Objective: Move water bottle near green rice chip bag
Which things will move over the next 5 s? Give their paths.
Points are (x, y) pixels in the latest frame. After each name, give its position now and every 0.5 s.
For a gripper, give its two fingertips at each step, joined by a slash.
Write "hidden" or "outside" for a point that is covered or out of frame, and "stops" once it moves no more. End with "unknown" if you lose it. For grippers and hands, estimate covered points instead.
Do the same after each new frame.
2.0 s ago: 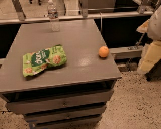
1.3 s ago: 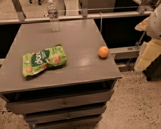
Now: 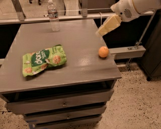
clear plastic water bottle: (54, 16) (54, 16) (54, 16) (54, 16) (54, 16) (54, 16) (54, 16) (54, 16) (54, 16) (55, 16) (58, 16)
robot gripper with yellow fingers: (98, 34)/(111, 8) (94, 35)/(108, 9) (83, 36)/(99, 14) (70, 30)/(86, 13) (61, 23)/(75, 9) (55, 20)/(68, 8) (50, 19)/(61, 7) (46, 17)/(56, 8) (46, 15)/(51, 11) (48, 15)/(52, 11) (51, 14)/(54, 10)

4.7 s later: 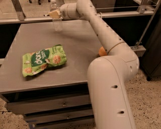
clear plastic water bottle: (56, 16) (59, 16) (59, 18) (58, 22) (57, 27) (57, 32) (56, 35) (56, 37) stops
green rice chip bag: (44, 60) (44, 60) (44, 60) (44, 61) (44, 61) (41, 62) stops
robot gripper with yellow fingers: (49, 14)/(53, 11) (52, 14)/(55, 10) (51, 17)/(55, 12) (50, 21)/(54, 15) (49, 27)/(53, 20) (49, 32)/(53, 25) (49, 35)/(52, 27) (48, 37)/(52, 29) (48, 37)/(52, 29) (46, 42)/(55, 26) (46, 45)/(60, 24)

